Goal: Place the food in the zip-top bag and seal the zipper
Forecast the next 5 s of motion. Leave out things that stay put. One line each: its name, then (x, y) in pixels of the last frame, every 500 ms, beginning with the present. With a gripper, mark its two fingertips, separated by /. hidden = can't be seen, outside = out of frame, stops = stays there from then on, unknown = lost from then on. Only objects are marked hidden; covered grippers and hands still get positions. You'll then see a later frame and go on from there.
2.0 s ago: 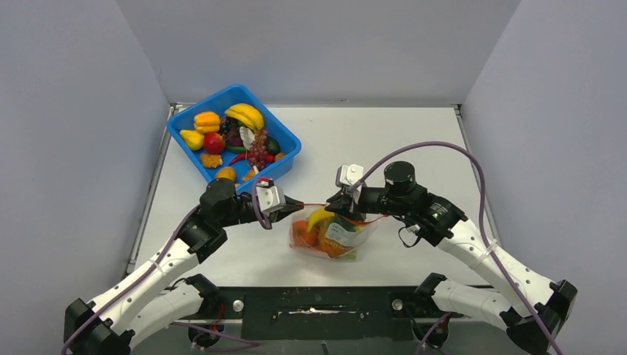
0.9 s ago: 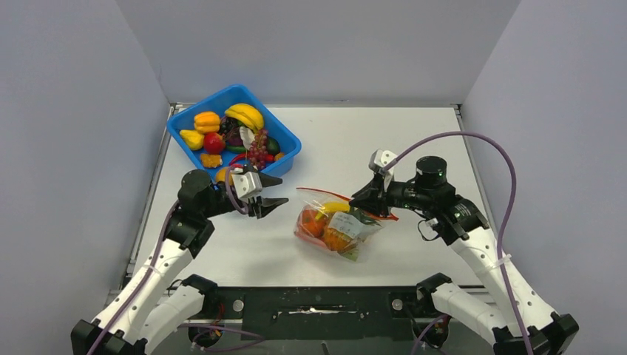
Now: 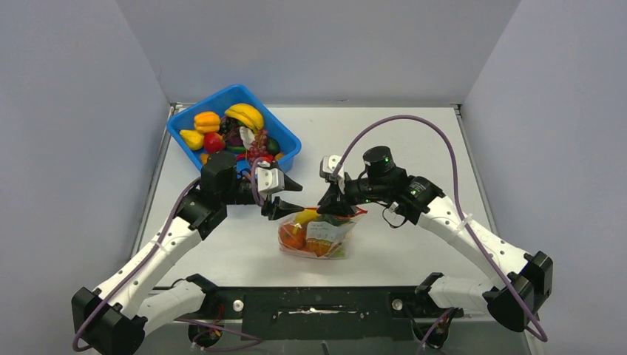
clear zip-top bag with red zipper, filled with toy food: (316, 233) (314, 234) (311, 235) (310, 234) (307, 230) (307, 223) (304, 226) (301, 229) (299, 229) (300, 220) (300, 216)
robot's left gripper: (303, 190)/(304, 206) (307, 208)/(307, 208) (303, 213)/(303, 213) (302, 210)/(302, 210) (302, 208)/(302, 208) (301, 199)/(301, 199) (300, 201)/(300, 201) (298, 203)/(298, 203) (295, 205)/(295, 205) (296, 195)/(296, 195) (295, 194)/(295, 194)
robot's right gripper: (317, 208)/(317, 207) (315, 204)/(315, 202) (331, 187)/(338, 182) (325, 203)/(334, 201) (332, 212)/(336, 211) (328, 204)/(336, 201) (321, 199)/(329, 197) (327, 210)/(329, 209) (337, 230)/(345, 228) (322, 192)/(330, 191) (323, 190)/(331, 189)

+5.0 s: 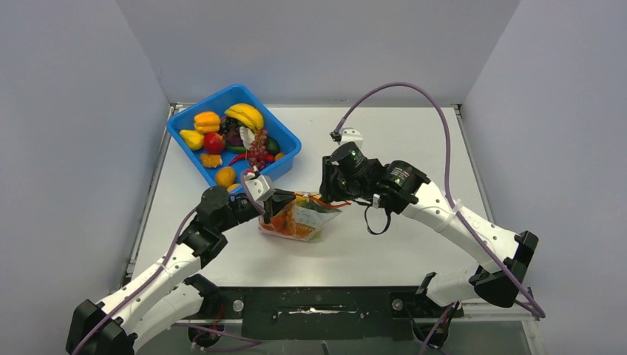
clear zip-top bag with red zipper, filled with toy food: (300, 216) (297, 214) (295, 213) (295, 209) (294, 207) (294, 208) (293, 209) (292, 209) (292, 210) (287, 214) (286, 216)
robot's right gripper: (323, 190)/(331, 189) (321, 194)/(325, 193) (319, 188)/(326, 187) (321, 180)/(328, 179) (315, 180)/(322, 179) (310, 183)/(319, 182) (308, 183)/(320, 181) (308, 180)/(318, 179) (316, 183)/(317, 183) (327, 201)/(328, 201) (324, 198)/(333, 197)

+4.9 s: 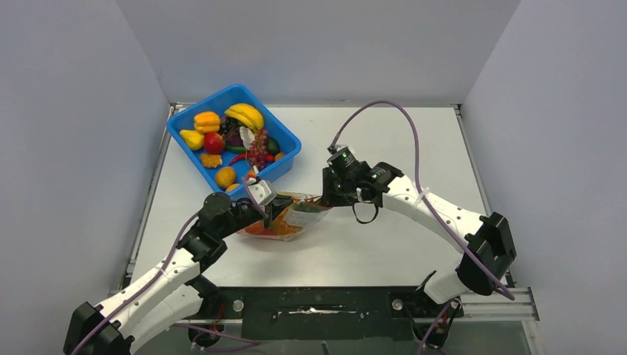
clear zip-top bag with red zipper, filled with toy food: (284, 216) (296, 219) (303, 225) (303, 227) (306, 228) (296, 230) (291, 231) (291, 231) (296, 231) (308, 231) (304, 228)
robot's left gripper: (292, 199)/(292, 199) (297, 200)/(297, 200) (300, 203)/(300, 203) (295, 202)/(295, 202) (290, 201)/(291, 203) (309, 196)/(311, 210) (310, 209)/(310, 209) (304, 209)/(304, 209) (300, 209)/(300, 209) (294, 207)/(294, 207) (286, 203)/(286, 203)
robot's right gripper: (325, 203)/(330, 202) (324, 192)/(333, 184) (305, 207)/(308, 195) (318, 200)/(318, 199) (333, 204)/(334, 202) (315, 209)/(315, 207) (314, 208)/(314, 206) (330, 204)/(330, 203) (335, 206)/(336, 204) (351, 208)/(352, 207) (354, 201)/(359, 192)

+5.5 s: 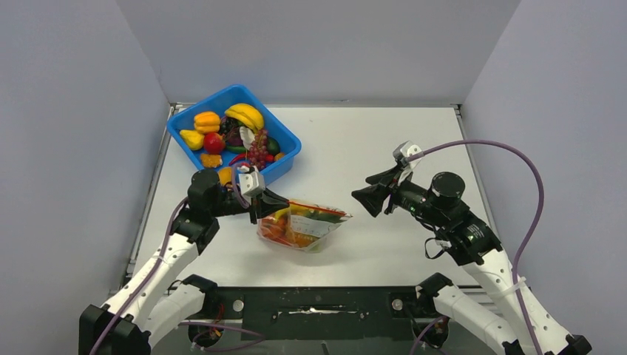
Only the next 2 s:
clear zip-top bag with red zipper, filled with toy food: (300, 226) (319, 235) (338, 240) (341, 221) (343, 203)
robot's left gripper: (290, 203)/(290, 203) (312, 214)/(312, 214) (333, 208)/(333, 208) (341, 176)/(341, 176) (329, 149)/(339, 161)
robot's right gripper: (354, 190)/(365, 179) (362, 195)/(380, 176) (368, 190)/(392, 168) (367, 189)/(391, 169) (365, 191)/(390, 178)

